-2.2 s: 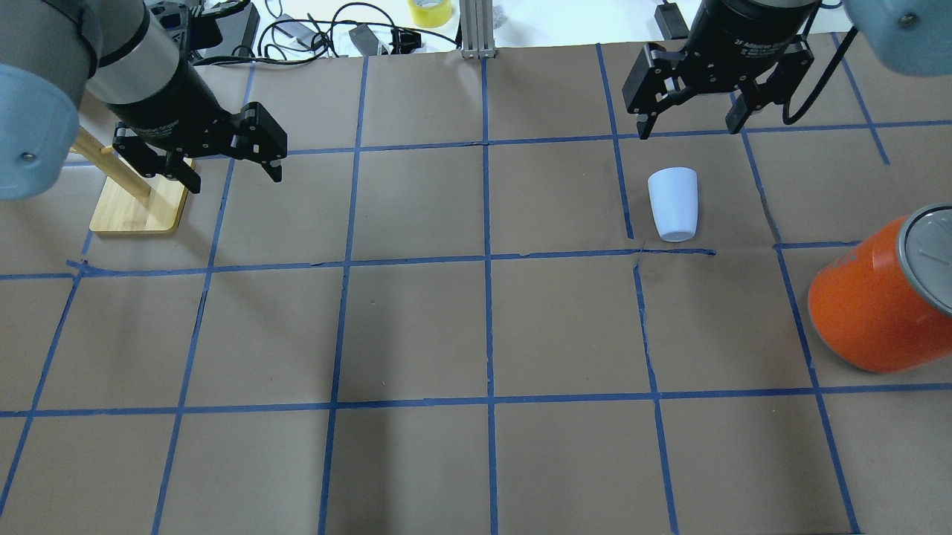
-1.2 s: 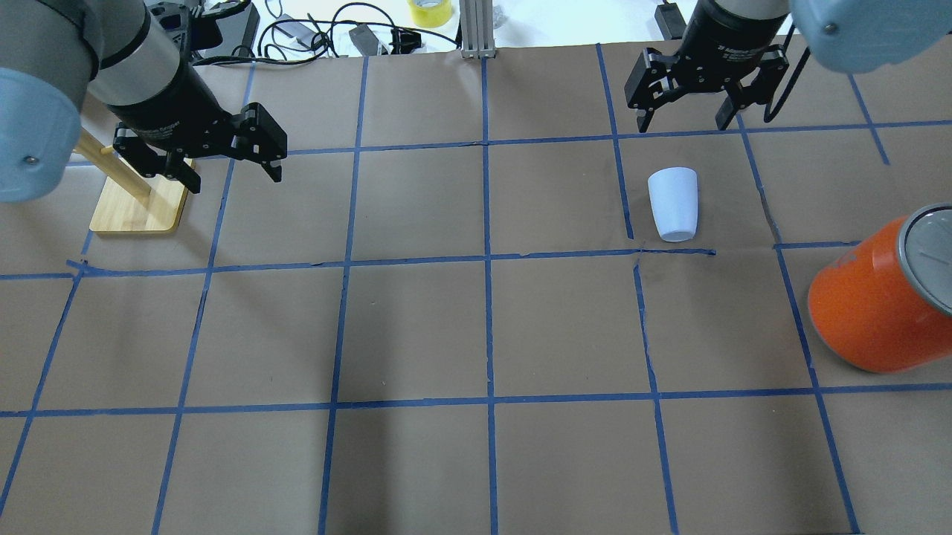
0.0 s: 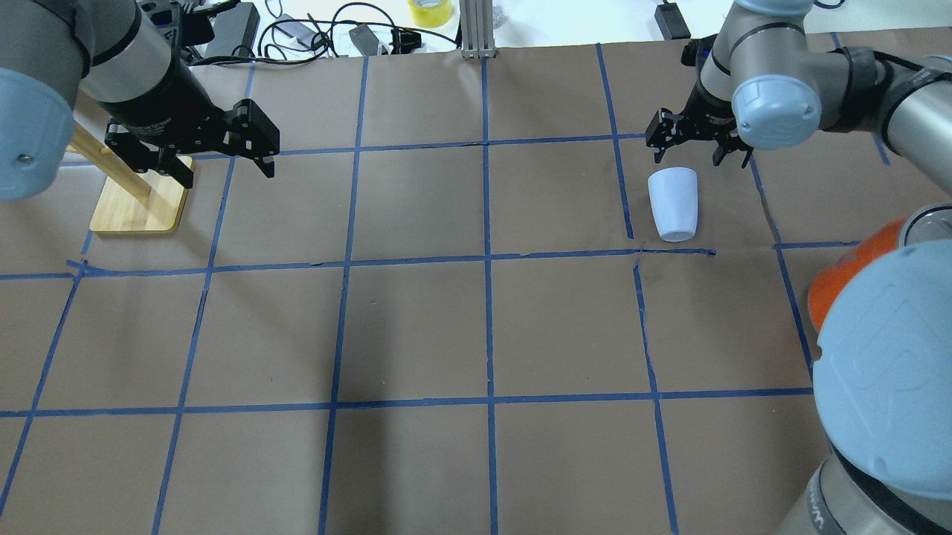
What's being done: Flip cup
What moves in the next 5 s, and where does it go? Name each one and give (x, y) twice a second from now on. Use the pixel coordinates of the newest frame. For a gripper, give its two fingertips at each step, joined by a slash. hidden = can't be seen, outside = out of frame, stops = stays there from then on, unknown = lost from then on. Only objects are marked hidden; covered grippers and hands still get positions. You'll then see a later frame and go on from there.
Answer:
pale blue cup: (674, 204) (674, 204) (674, 204) (674, 204) (674, 203) (658, 198) (594, 194) (500, 217) (478, 224) (457, 233) (451, 241)
robot's left gripper: (195, 182)/(269, 171) (190, 172)/(265, 161) (188, 176)/(264, 165) (192, 175)/(268, 164) (190, 174)/(265, 163) (191, 166)/(269, 154) (185, 163)/(264, 153) (182, 173)/(260, 164) (165, 188)/(245, 182) (160, 202)/(241, 198) (163, 203)/(242, 199)
robot's right gripper: (661, 157)/(714, 161) (655, 171)/(707, 175) (648, 182)/(699, 183) (646, 190)/(696, 191) (647, 194)/(694, 194) (644, 185)/(686, 184) (555, 185)/(598, 177) (464, 210)/(505, 193) (429, 232)/(460, 203) (425, 247)/(443, 209) (423, 267)/(430, 226)

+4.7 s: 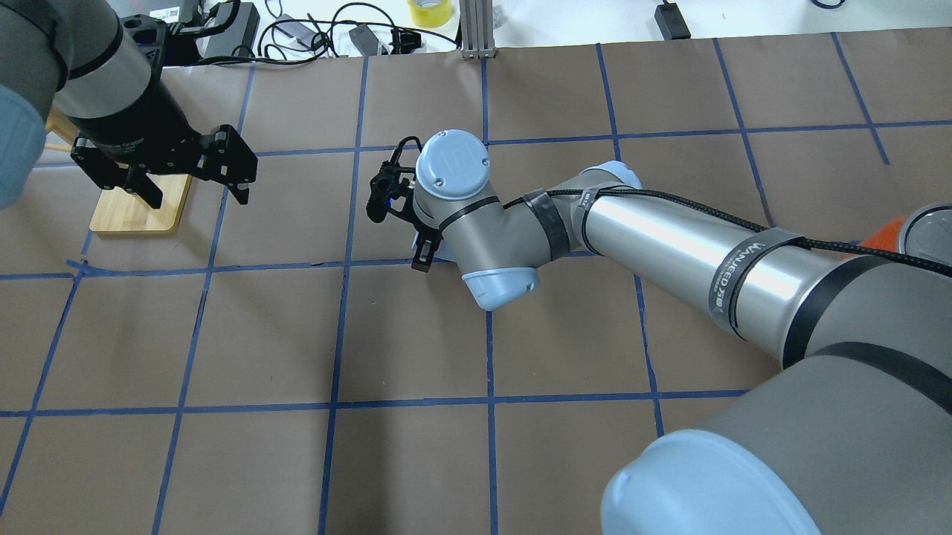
robot's left gripper: (163, 203)/(243, 198) (164, 204)/(243, 200) (169, 202)/(248, 197) (171, 192)/(249, 187) (178, 191)/(253, 186) (214, 187)/(282, 180) (294, 184)/(348, 171) (364, 204)/(412, 192) (399, 225)/(446, 214) (417, 234)/(458, 224) (432, 234)/(456, 226)
robot's right gripper: (424, 254)/(438, 215) (427, 267)/(433, 226) (432, 269)/(437, 227) (431, 270)/(437, 222) (436, 259)/(451, 210) (493, 218)/(533, 175) (592, 197)/(652, 164) (659, 146)/(730, 125) (674, 138)/(748, 122) (675, 128)/(752, 119) (673, 124)/(751, 121)

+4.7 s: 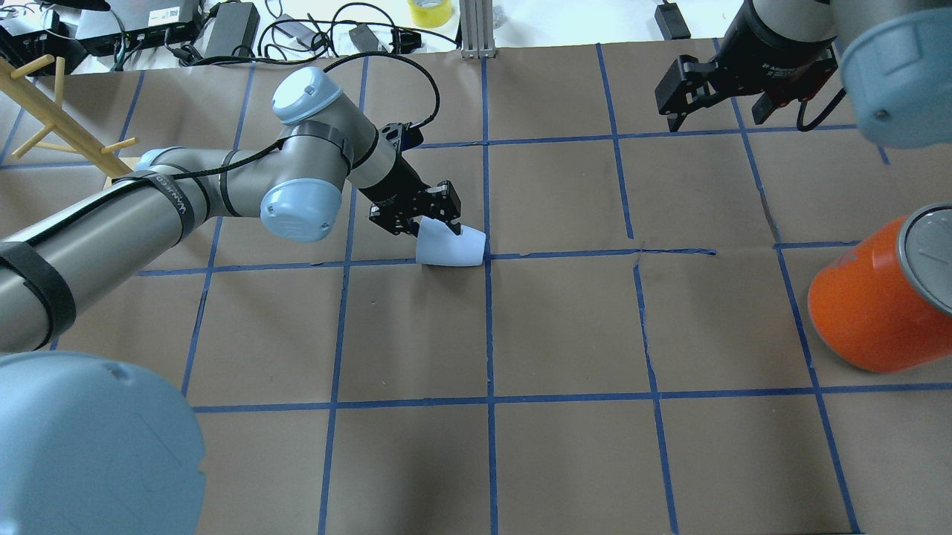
pale blue cup: (451, 242) (445, 235) (440, 228) (436, 229) (436, 229) (436, 231) (429, 235) (419, 237) (407, 230) (387, 210) (341, 164)
robot's left gripper: (422, 237)/(459, 227) (432, 224)/(453, 216) (419, 190)/(421, 190) (417, 184)/(424, 181) (411, 186)/(453, 182) (415, 200)/(454, 208) (424, 218)/(451, 221) (433, 217)/(443, 216) (421, 210)/(428, 209) (406, 192)/(411, 191) (364, 140)/(369, 140)
robot's right gripper: (675, 124)/(752, 118) (672, 127)/(750, 124) (671, 131)/(749, 128) (671, 131)/(748, 129) (670, 131)/(748, 129) (669, 133)/(746, 131) (668, 135)/(744, 132) (666, 142)/(742, 139) stops

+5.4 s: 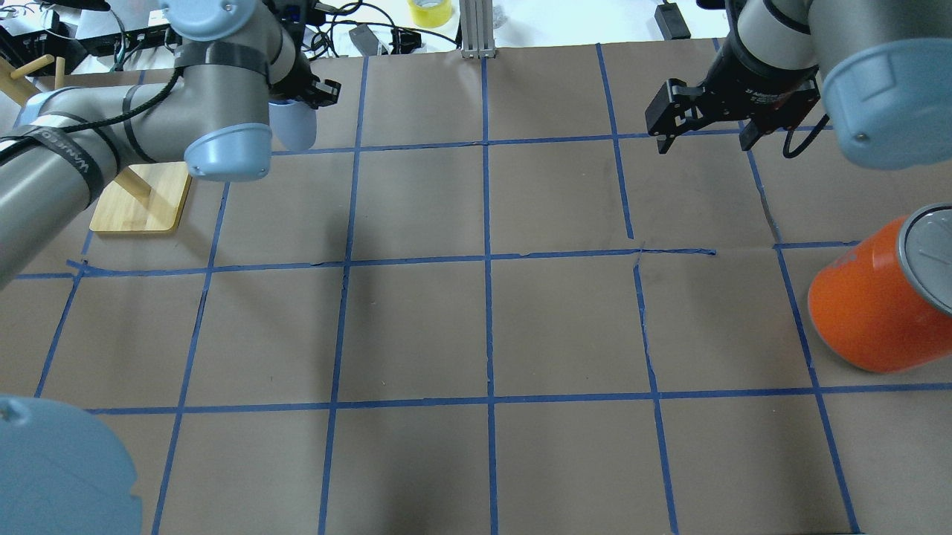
pale blue cup: (292, 119) (267, 134) (262, 157) (269, 175) (272, 181) stops
robot's left gripper: (311, 102)/(316, 103) (274, 114)/(279, 115) (277, 152)/(282, 153) (282, 165)/(286, 166) (287, 170)/(291, 171) (271, 170)/(303, 175) (228, 146)/(281, 148) (215, 151)/(277, 146) (231, 157)/(298, 154) (231, 170)/(299, 169) (230, 179)/(300, 175)

